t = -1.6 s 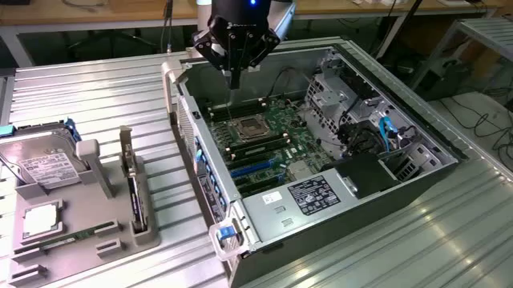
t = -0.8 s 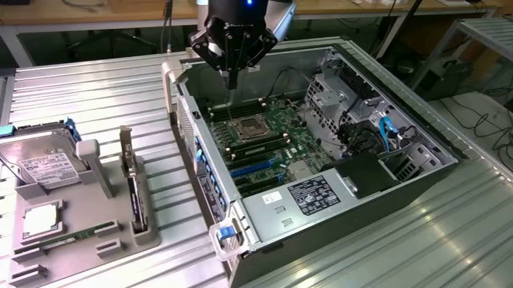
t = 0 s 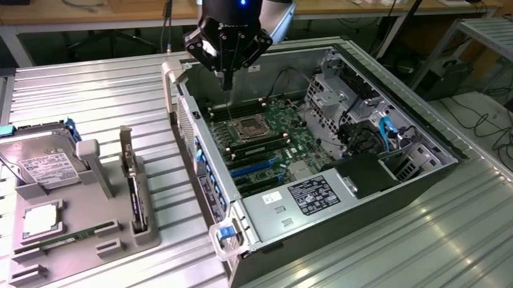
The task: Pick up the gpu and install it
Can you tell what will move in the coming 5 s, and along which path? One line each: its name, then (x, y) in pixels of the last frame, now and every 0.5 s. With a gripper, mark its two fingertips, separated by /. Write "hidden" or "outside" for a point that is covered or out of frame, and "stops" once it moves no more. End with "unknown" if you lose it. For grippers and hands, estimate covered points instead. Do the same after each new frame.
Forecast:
gripper: (227, 87)/(227, 87) (225, 87)/(225, 87) (224, 88)/(223, 88) (222, 88)/(222, 88) (221, 88)/(220, 88) (219, 88)/(219, 88) (218, 89)/(218, 89) (216, 89)/(216, 89) (214, 89)/(214, 89) stops

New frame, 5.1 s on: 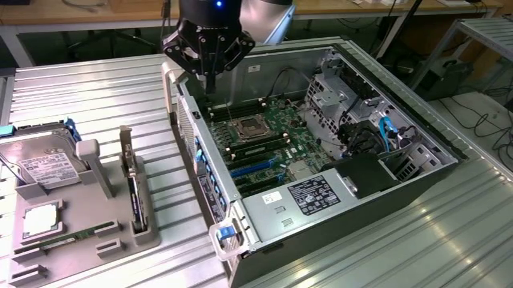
gripper: (210, 90)/(210, 90) (208, 91)/(208, 91) (206, 92)/(206, 92) (203, 93)/(203, 93) (200, 94)/(200, 94) (195, 97)/(194, 97) (190, 101)/(190, 101) (183, 106)/(183, 106) (177, 109)/(177, 109) (171, 112)/(170, 112) (164, 116)/(164, 116)

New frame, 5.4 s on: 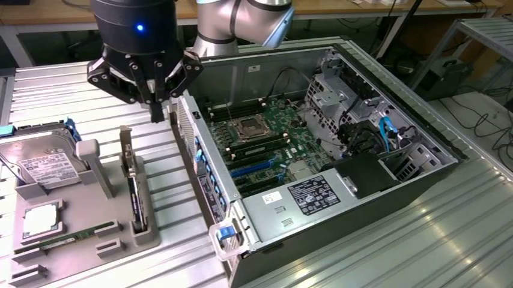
gripper: (159, 118)/(159, 118) (153, 121)/(152, 121) (143, 124)/(143, 124) (132, 126)/(131, 126) (120, 129)/(119, 129) (111, 131)/(110, 131) (111, 131)/(110, 131) (111, 131)/(110, 131) (113, 130)/(108, 131) (123, 128)/(97, 133) (130, 126)/(88, 133)

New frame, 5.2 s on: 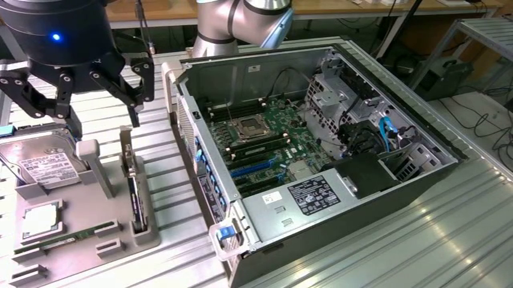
gripper: (132, 125)/(86, 133) (134, 125)/(83, 135) (135, 130)/(85, 139) (136, 135)/(88, 144) (137, 136)/(88, 146) (138, 139)/(89, 149) (138, 142)/(91, 151) (139, 144)/(92, 154) (140, 146)/(93, 156) (141, 150)/(95, 160) (142, 157)/(96, 167)

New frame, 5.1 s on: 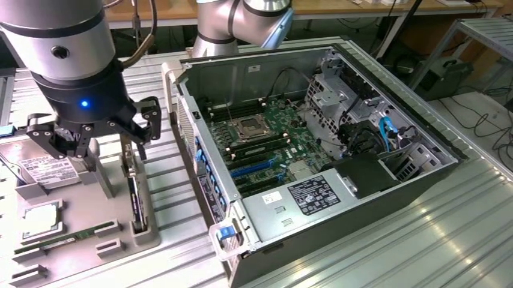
gripper: (142, 158)/(97, 168) (142, 163)/(98, 173) (143, 167)/(99, 177) (142, 171)/(99, 181) (143, 175)/(100, 184) (143, 177)/(101, 187) (144, 180)/(103, 189) (145, 182)/(104, 192) (146, 186)/(106, 195) (146, 189)/(107, 198) (146, 191)/(108, 201)

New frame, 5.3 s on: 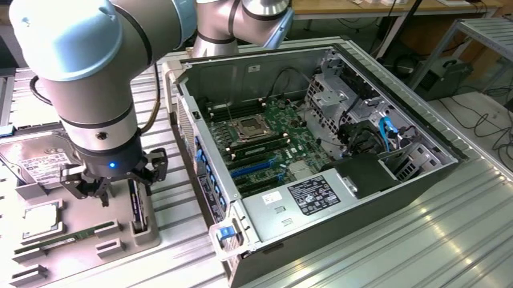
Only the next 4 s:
gripper: (148, 192)/(110, 201) (150, 192)/(112, 201) (150, 192)/(113, 201) (144, 195)/(122, 200) (144, 195)/(123, 200) (140, 196)/(127, 200) stops

